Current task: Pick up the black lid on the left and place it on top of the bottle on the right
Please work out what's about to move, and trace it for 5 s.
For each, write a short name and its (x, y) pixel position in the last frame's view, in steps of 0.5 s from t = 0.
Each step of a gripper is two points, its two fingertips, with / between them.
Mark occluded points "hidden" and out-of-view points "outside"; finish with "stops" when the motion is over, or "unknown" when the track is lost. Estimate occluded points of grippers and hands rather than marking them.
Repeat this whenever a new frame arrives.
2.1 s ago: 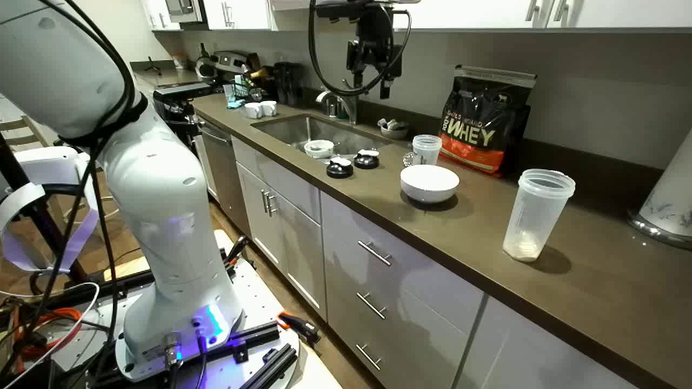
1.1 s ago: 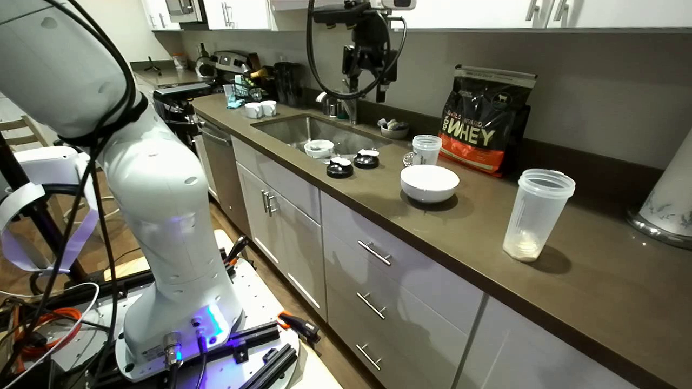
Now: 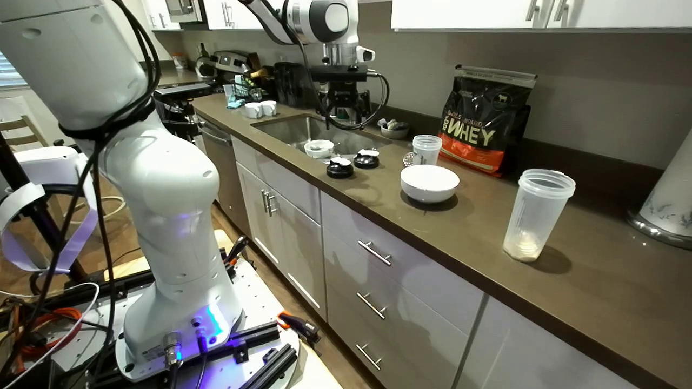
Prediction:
gripper: (359, 129)/(330, 129) (358, 132)/(329, 132) (359, 131)/(331, 134) (358, 133)/(333, 138) (344, 141)/(323, 147) (340, 152)/(321, 158) (347, 155)/(329, 161) (354, 157)/(339, 163) (356, 162)/(344, 166) stops

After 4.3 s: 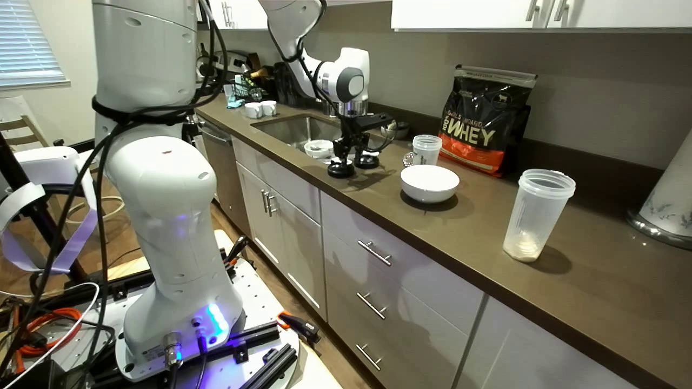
black lid with white flip cap: (341, 169) (341, 169) (342, 169) (347, 163) (357, 154) (367, 144) (388, 137) (412, 130) (441, 129) (467, 133) (490, 141)
gripper: (357, 163)/(344, 167) (357, 163)/(343, 168) (353, 163)/(341, 167) (351, 164)/(343, 166) (357, 157)/(349, 160) (375, 142)/(365, 145) (396, 128)/(384, 130) (421, 124)/(407, 126) (453, 125)/(436, 126) (477, 129)/(459, 130) (500, 139)/(481, 138)

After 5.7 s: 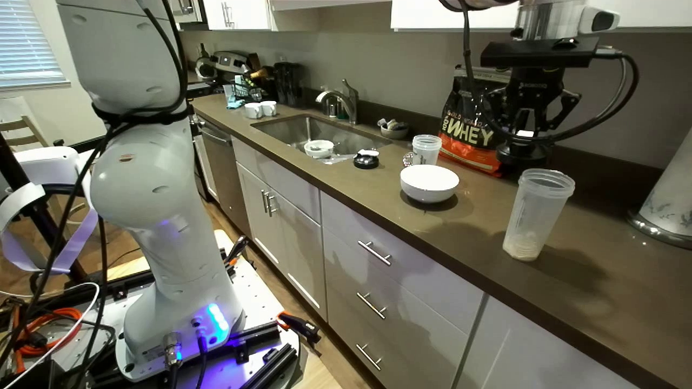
black lid with white flip cap: (523, 150) (529, 155) (529, 155) (529, 155) (529, 155) (529, 155) (532, 157) (547, 166) (556, 170) (551, 166) (546, 168)
gripper: (532, 150)/(511, 147) (539, 154)/(518, 150) (539, 154)/(518, 150) (539, 154)/(518, 150) (539, 154)/(518, 150) (539, 154)/(518, 150) (539, 155)/(518, 152) (560, 168)/(538, 163) (565, 170)/(543, 165) (561, 164)/(539, 158) (554, 169)/(533, 162)

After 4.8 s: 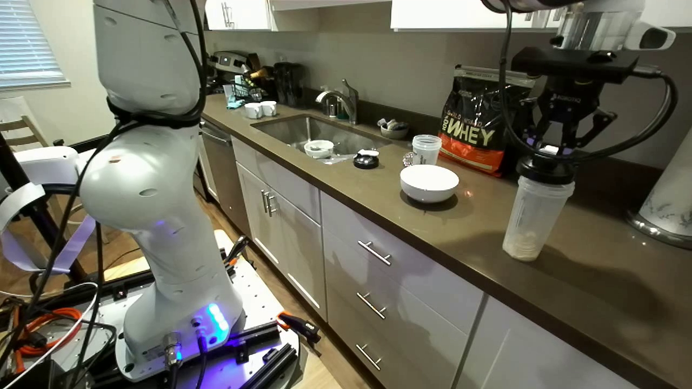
gripper: (555, 166)/(535, 160) (553, 170)/(533, 163) (553, 170)/(533, 164) (556, 172)/(535, 165) (556, 172)/(535, 165) (556, 172)/(536, 165) (557, 172)/(537, 165) (557, 173)/(537, 166) (556, 177)/(536, 170) (565, 177)/(531, 165) (581, 161)/(529, 145)

